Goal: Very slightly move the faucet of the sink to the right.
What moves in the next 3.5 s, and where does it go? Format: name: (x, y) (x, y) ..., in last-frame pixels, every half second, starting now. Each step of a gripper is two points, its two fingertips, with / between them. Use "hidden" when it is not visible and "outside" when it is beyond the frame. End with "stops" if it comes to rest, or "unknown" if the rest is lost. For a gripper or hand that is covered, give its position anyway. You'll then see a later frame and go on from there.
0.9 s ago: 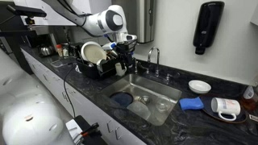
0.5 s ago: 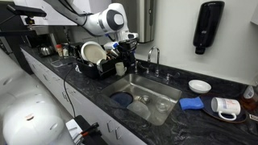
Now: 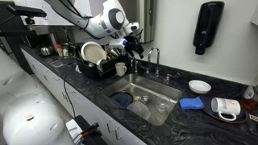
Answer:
black robot gripper: (133, 56)/(142, 58) (139, 55)/(149, 56) (140, 55)/(150, 56) (144, 56)/(155, 57) (149, 57)/(159, 58) (151, 58)/(161, 59) (147, 58)/(156, 60) (141, 56)/(150, 59)

